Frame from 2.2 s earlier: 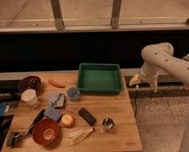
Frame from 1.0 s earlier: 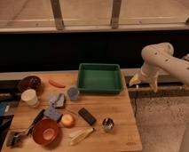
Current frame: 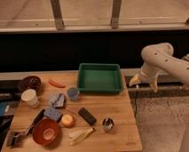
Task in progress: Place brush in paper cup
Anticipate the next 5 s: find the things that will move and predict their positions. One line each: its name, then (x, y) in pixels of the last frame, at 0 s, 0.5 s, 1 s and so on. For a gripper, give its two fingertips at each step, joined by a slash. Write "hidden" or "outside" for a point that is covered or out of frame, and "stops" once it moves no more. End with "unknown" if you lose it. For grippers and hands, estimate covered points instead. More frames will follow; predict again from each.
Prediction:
robot's right gripper: (130, 86)/(152, 91) (120, 82)/(141, 85) (100, 78)/(120, 77) (83, 83)/(104, 77) (84, 83)/(104, 77) (70, 86)/(89, 77) (45, 95)/(63, 82) (39, 99)/(58, 85) (33, 105)/(52, 90) (17, 116)/(40, 102) (16, 118)/(39, 103)

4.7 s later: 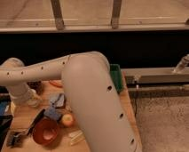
black-handled brush: (26, 130) (26, 130) (26, 130) (26, 130) (26, 130) (26, 130) (26, 130) (26, 130) (27, 132) (28, 133) (29, 132)
robot's right gripper: (16, 117)/(39, 103) (15, 122)/(38, 108) (17, 131)/(39, 117) (16, 135)/(39, 121) (18, 136)/(40, 123) (20, 131)/(43, 120) (19, 132)/(41, 121) (25, 129)/(36, 124) (30, 127)/(31, 126) (30, 127)/(31, 126) (30, 123)/(31, 122)

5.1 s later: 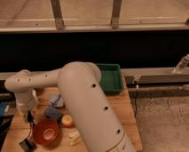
black-handled brush: (29, 131) (25, 124) (23, 113) (22, 101) (21, 90) (22, 86) (24, 83) (24, 80) (26, 80) (26, 81) (27, 83)
robot's right gripper: (29, 121)/(30, 120) (25, 114)/(27, 113) (22, 104)/(24, 104) (24, 85)/(26, 84) (23, 79)/(25, 78) (24, 79)/(25, 78) (27, 76)/(29, 75) (24, 71)/(25, 71) (26, 71)/(27, 71) (26, 73)/(28, 72) (28, 75)/(29, 74)

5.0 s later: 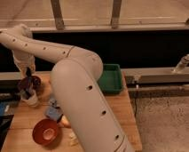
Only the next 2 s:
robot's right gripper: (28, 75)/(29, 74) (29, 78)/(31, 77) (28, 81)/(30, 80) (22, 83)/(36, 77) (18, 83)/(39, 75)

